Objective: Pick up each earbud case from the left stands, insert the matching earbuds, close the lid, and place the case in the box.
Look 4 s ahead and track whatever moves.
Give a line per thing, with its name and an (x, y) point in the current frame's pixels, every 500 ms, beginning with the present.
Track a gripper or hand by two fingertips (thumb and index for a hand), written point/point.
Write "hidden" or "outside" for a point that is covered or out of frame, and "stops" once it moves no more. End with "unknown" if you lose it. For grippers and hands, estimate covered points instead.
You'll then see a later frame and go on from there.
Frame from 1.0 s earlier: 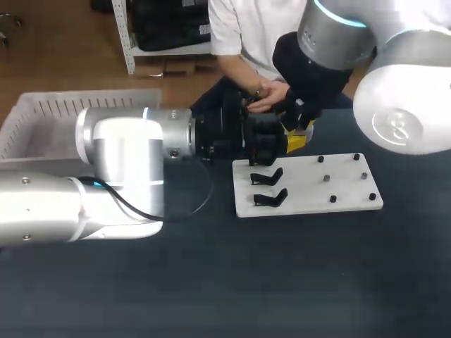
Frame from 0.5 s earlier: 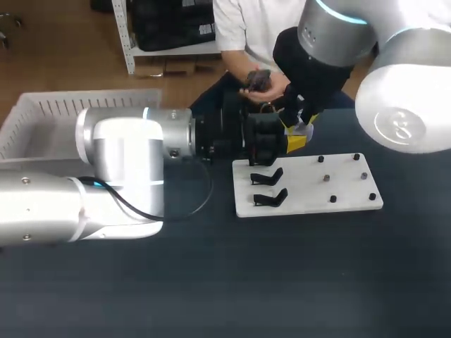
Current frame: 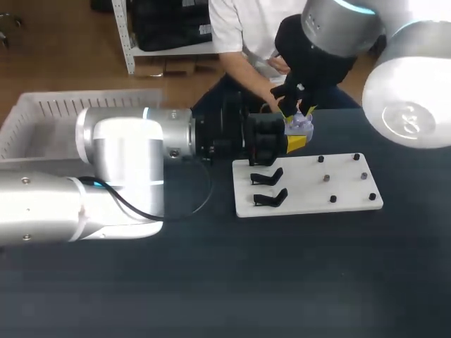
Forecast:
lavender earbud case: (299, 129) (299, 129) (299, 129) (299, 129) (299, 129) (299, 129) (297, 124) (205, 95) (150, 78)
hand on the left: (288, 103)/(294, 114) (293, 100)/(298, 112) (296, 101)/(302, 111) (298, 102)/(305, 111) stops
hand on the right: (276, 58)/(267, 61) (278, 66)/(271, 71) outside outside outside (288, 20)/(280, 28) outside outside outside
robot's left gripper: (302, 131)/(304, 139) (302, 131)/(304, 139) (302, 131)/(304, 139) (302, 131)/(304, 139) (302, 131)/(304, 139) (302, 131)/(304, 139) (300, 124)/(302, 132) (215, 85)/(219, 92) (121, 86)/(126, 92)
robot's right gripper: (289, 119)/(304, 113) (296, 132)/(305, 128) (290, 130)/(299, 126) (291, 101)/(303, 97) (295, 105)/(310, 102) (298, 116)/(315, 113) (321, 108)/(342, 109) (348, 122)/(394, 137) (349, 123)/(395, 139)

